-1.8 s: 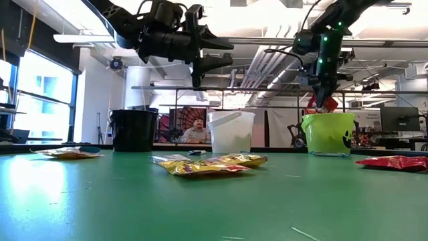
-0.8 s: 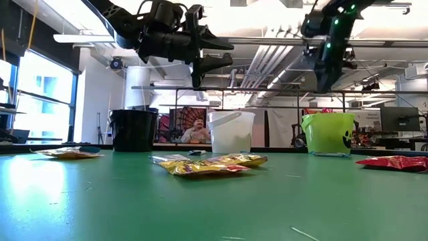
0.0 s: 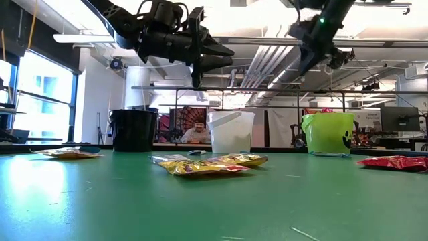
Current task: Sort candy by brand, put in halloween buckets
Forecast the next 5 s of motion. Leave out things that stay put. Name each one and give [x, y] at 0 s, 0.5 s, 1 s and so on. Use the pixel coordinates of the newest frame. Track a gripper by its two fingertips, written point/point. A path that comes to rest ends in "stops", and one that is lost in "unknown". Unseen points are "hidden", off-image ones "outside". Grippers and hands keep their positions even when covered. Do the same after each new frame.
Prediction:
red candy packet: [396, 163] [396, 163] [396, 163] [396, 163] [396, 163] [396, 162] [396, 160] [393, 158] [380, 159] stops
robot's left gripper: [233, 62]/[234, 55] [233, 63]/[234, 57] [234, 66]/[235, 59] [232, 73]/[233, 66] [231, 75]/[232, 69] [230, 77]/[231, 71] [230, 77]/[230, 71] [229, 80]/[229, 74] [228, 80]/[229, 74] [226, 85]/[226, 79] [222, 91]/[223, 85]
robot's right gripper: [299, 75]/[299, 75] [278, 90]/[278, 90] [321, 101]/[326, 104] [362, 111]/[373, 120] [399, 142]/[410, 146] [393, 150]/[404, 147] [383, 174]/[395, 169] [391, 168]/[396, 166] [334, 118]/[339, 118] [299, 87]/[301, 89] [340, 100]/[340, 103]

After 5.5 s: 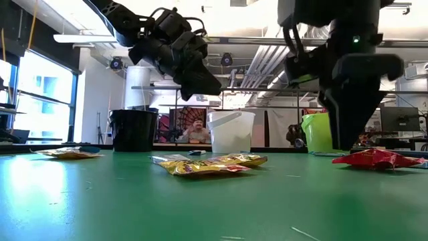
red candy packet: [378, 159] [375, 154] [366, 139] [329, 90] [323, 94] hidden hidden hidden hidden hidden hidden
robot's left gripper: [220, 94]/[220, 88] [218, 95]/[219, 90] [218, 96]/[219, 90] [219, 97]/[220, 92] [218, 97]/[220, 92] [218, 99]/[220, 94] [218, 99]/[220, 94] [218, 99]/[220, 94] [217, 100]/[219, 96] [217, 99]/[218, 95] [211, 105]/[211, 105]
robot's right gripper: [343, 150]/[338, 148] [343, 167]/[339, 165] [334, 145]/[334, 145] [304, 84]/[304, 84] [318, 95]/[318, 95] [322, 118]/[322, 118] [319, 116]/[328, 114] [325, 122]/[327, 122] [318, 114]/[318, 114] [297, 90]/[297, 90] [280, 90]/[280, 90]

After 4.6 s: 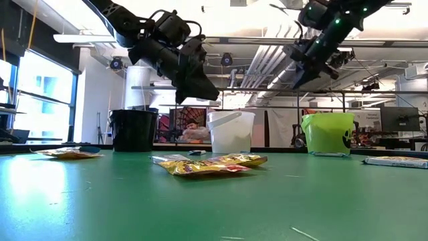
white and blue Hershey's bar: [171, 159] [171, 159] [171, 159] [171, 159] [171, 159] [170, 159] [170, 158] [172, 156] [187, 146] [206, 122] [215, 105]
robot's left gripper: [217, 99]/[218, 96] [209, 108]/[209, 108] [192, 121]/[192, 121] [180, 116]/[181, 114] [186, 117]/[183, 112] [184, 122]/[171, 119] [180, 149]/[166, 149] [171, 156]/[160, 157] [181, 141]/[180, 141] [208, 108]/[208, 108] [229, 80]/[229, 80]
robot's right gripper: [291, 89]/[291, 89] [279, 89]/[279, 89] [276, 86]/[276, 86] stops

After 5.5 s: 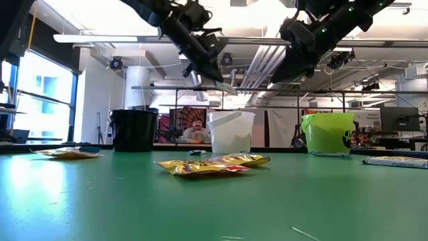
white and blue Hershey's bar: [197, 153] [197, 153] [197, 153] [197, 153] [197, 153] [197, 153] [197, 153] [196, 152] [195, 149] [198, 141] [201, 112]
robot's left gripper: [223, 82]/[223, 82] [229, 102]/[229, 102] [233, 90]/[233, 90] [213, 82]/[213, 81] [186, 129]/[187, 131] [191, 140]/[193, 145] [196, 142]/[198, 147] [196, 149]/[197, 154] [193, 153]/[193, 153] [199, 128]/[199, 128] [203, 93]/[203, 93]

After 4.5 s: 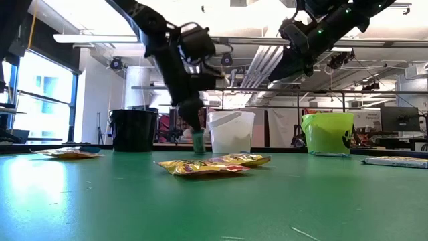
white and blue Hershey's bar: [198, 141] [201, 112] [216, 153] [216, 153] [216, 153] [216, 153] [217, 153] [214, 151] [208, 119] [232, 101] [234, 114]
robot's left gripper: [199, 128]/[199, 128] [203, 93]/[203, 93] [211, 67]/[211, 67] [218, 79]/[218, 79] [197, 59]/[197, 59] [182, 44]/[182, 44] [179, 47]/[179, 47] stops
robot's right gripper: [269, 80]/[269, 80] [269, 80]/[269, 80] [269, 80]/[269, 80] [265, 85]/[268, 89] [219, 105]/[233, 111] [203, 148]/[222, 148] [211, 158]/[222, 159] [213, 151]/[216, 151] [209, 116]/[209, 116] [233, 99]/[233, 99] [239, 113]/[239, 113]

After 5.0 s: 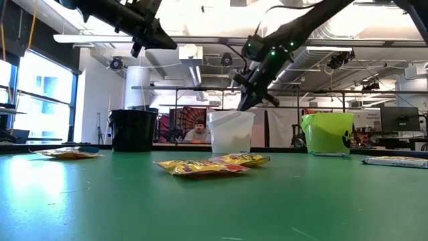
white and blue Hershey's bar: [83, 150] [83, 150] [83, 150] [83, 150] [83, 150] [84, 151] [92, 151] [99, 151] [110, 153] [112, 152] [112, 149]
yellow candy packet: [68, 153] [68, 153] [68, 153] [68, 153] [68, 153] [68, 153] [72, 153] [77, 153] stops
robot's left gripper: [177, 48]/[177, 48] [174, 56]/[174, 56] [154, 74]/[154, 74] [110, 105]/[110, 105] [88, 133]/[72, 133] [87, 147]/[68, 150] [94, 154]/[76, 158] [92, 153]/[84, 155] [107, 140]/[104, 140] [106, 139]/[101, 140] [112, 152]/[102, 154]
robot's right gripper: [239, 113]/[239, 113] [236, 114]/[241, 117] [234, 74]/[240, 79] [226, 77]/[232, 86] [222, 73]/[228, 83] [222, 74]/[229, 84] [222, 74]/[229, 84] [222, 74]/[229, 84] [222, 74]/[228, 83] [220, 71]/[224, 79] [220, 72]/[225, 79]

